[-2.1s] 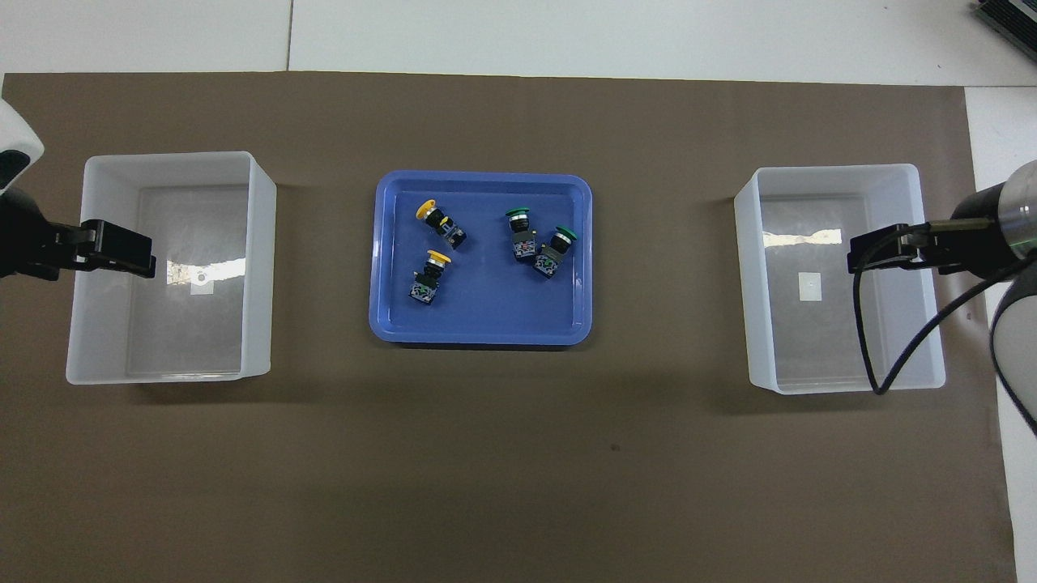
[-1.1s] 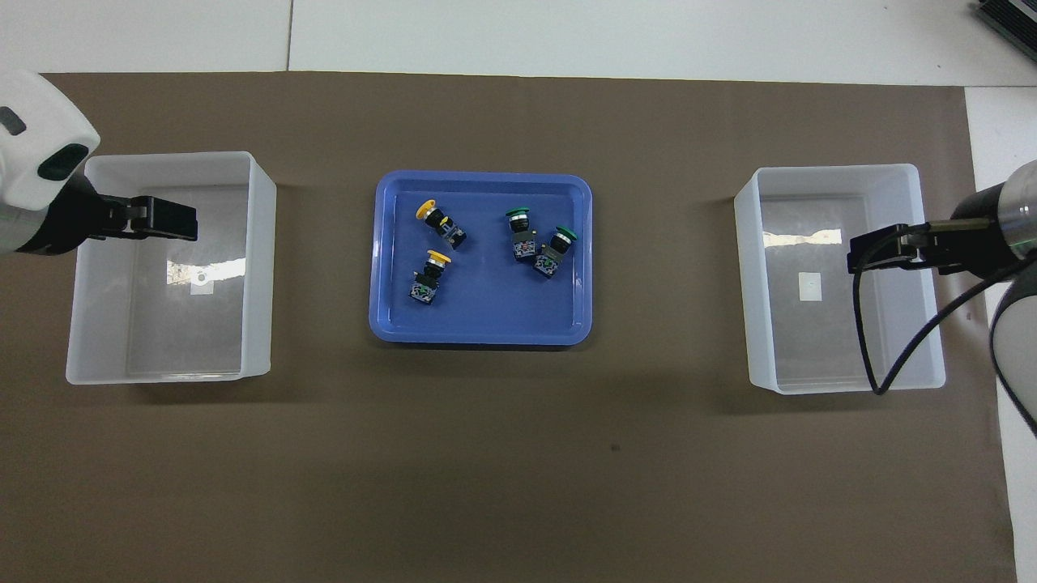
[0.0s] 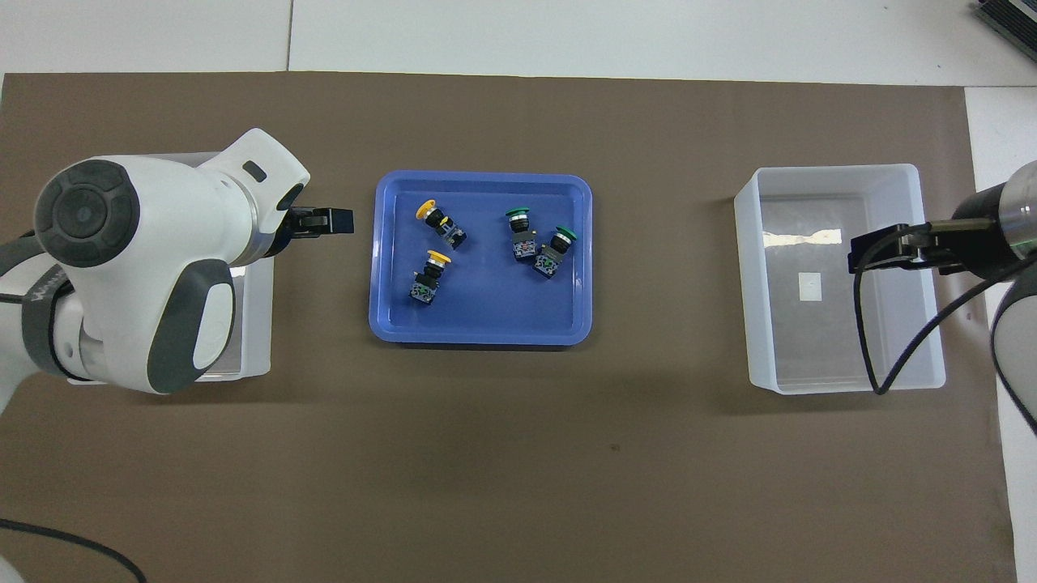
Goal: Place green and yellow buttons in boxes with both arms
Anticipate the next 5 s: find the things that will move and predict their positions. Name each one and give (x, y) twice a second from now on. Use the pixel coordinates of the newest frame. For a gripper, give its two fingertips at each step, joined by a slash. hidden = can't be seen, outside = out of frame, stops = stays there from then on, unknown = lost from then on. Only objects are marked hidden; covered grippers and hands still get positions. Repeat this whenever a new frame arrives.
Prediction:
yellow-capped button: (429, 277) (429, 277) (429, 277) (429, 277) (429, 277) (429, 277) (429, 277) (405, 237) (351, 193) (272, 188) (148, 196)
green-capped button: (554, 251) (554, 251) (554, 251) (554, 251) (554, 251) (554, 251) (554, 251) (554, 251) (554, 251) (556, 245) (587, 230)
robot's left gripper: (338, 219)/(270, 222) (349, 211)/(285, 213) (392, 223)/(333, 223) (441, 251)/(384, 249) (444, 269)/(390, 267) (443, 278)/(410, 277) (439, 277)/(414, 276) (420, 234)/(395, 235) (354, 192)/(325, 195) (252, 193)/(219, 194) (146, 199)/(111, 197)
robot's right gripper: (941, 265)/(856, 263) (882, 260)/(799, 256) (764, 237)/(692, 226) (682, 233)/(622, 214) (608, 255)/(556, 228) (580, 258)/(545, 235) (573, 253)/(542, 224) (573, 259)/(546, 228) (574, 263)/(549, 234) (562, 258)/(549, 244) (619, 224)/(606, 207)

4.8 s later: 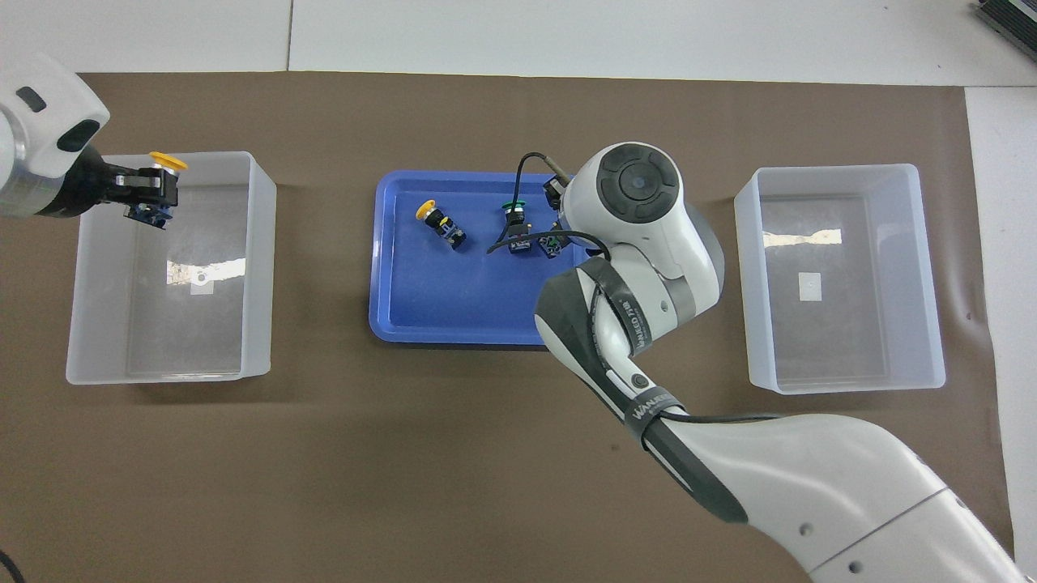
yellow-capped button: (157, 189) (128, 210) (161, 233) (195, 257) (219, 262) (230, 264) (230, 264) (230, 264) hidden hidden hidden
green-capped button: (561, 233) (649, 222) (735, 242) (821, 262) (814, 275) hidden hidden (809, 282) stops
robot's left gripper: (163, 194)/(128, 194) (146, 227)/(114, 225) (185, 251)/(156, 249) (227, 260)/(200, 259) (236, 259)/(196, 258) (228, 231)/(165, 231) (204, 205)/(178, 206) (314, 221)/(313, 221) (344, 224)/(344, 224) (408, 228)/(384, 231) (437, 216)/(388, 225)
robot's right gripper: (587, 232)/(574, 216) (700, 218)/(683, 203) (820, 224)/(799, 216) (833, 261)/(814, 256) (827, 274)/(799, 265) (849, 238)/(788, 225) (740, 193)/(675, 190) (621, 195)/(563, 195) (562, 208)/(507, 211) (554, 213)/(502, 218) (541, 220)/(511, 223)

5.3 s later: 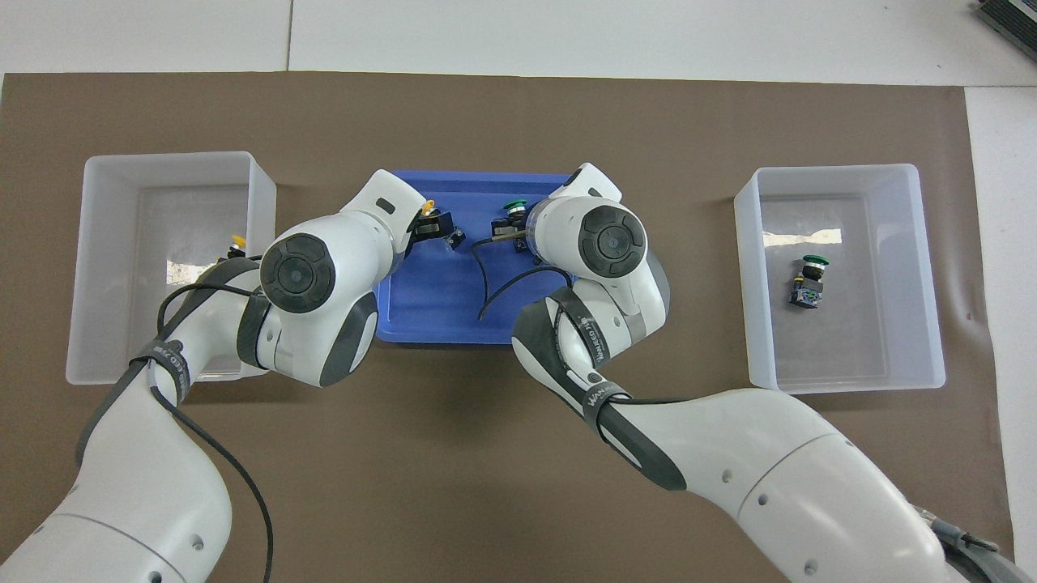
yellow-capped button: (441, 223) (441, 223) (441, 223) (440, 224) (439, 221) (439, 211) (399, 163) (338, 131) (280, 152) (205, 189) (134, 225)
green-capped button: (517, 227) (615, 198) (774, 218) (847, 256) (841, 269) (833, 270) (830, 262) (820, 254) stops
robot's left gripper: (435, 201)/(388, 218) (437, 194)/(398, 218) (441, 199)/(404, 221) (446, 209)/(421, 224) (441, 210)/(426, 219) (440, 188)/(425, 198) (394, 129)/(378, 142) (303, 102)/(286, 116) (266, 143)/(244, 151) (226, 183)/(202, 185) (135, 215)/(112, 215)
robot's right gripper: (537, 213)/(515, 214) (606, 187)/(580, 182) (796, 209)/(772, 196) (874, 271)/(851, 260) (850, 271)/(828, 262) (844, 274)/(821, 268) (845, 260)/(821, 262) (828, 244)/(804, 251) (856, 225)/(800, 241) (909, 225)/(842, 225) (1013, 207)/(928, 194)

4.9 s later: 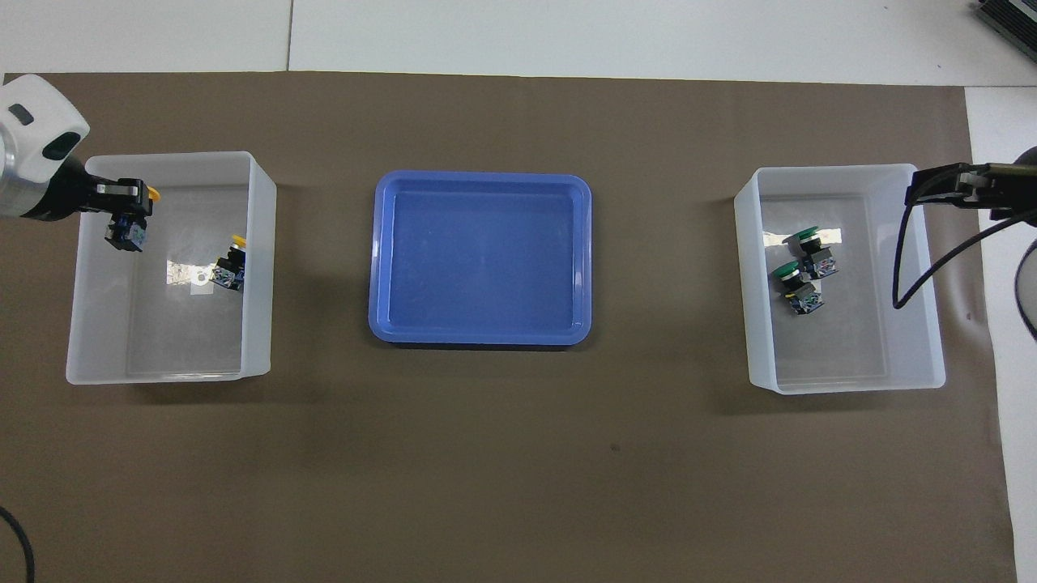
yellow-capped button: (133, 219) (140, 261) (169, 274) stops
robot's left gripper: (139, 206)/(116, 206) (143, 249)/(121, 250) (180, 263)/(160, 263) (197, 249)/(138, 249) (167, 207)/(99, 210) (148, 217)/(65, 219) (174, 248)/(89, 251) (183, 248)/(97, 250) (188, 246)/(103, 248) (173, 244)/(88, 247) (170, 242)/(85, 246)
robot's right gripper: (1000, 209)/(918, 196) (1016, 217)/(928, 205) (1018, 227)/(931, 214) (1007, 242)/(919, 231) (1026, 268)/(935, 256) (1020, 289)/(929, 277) (1019, 304)/(929, 292) stops

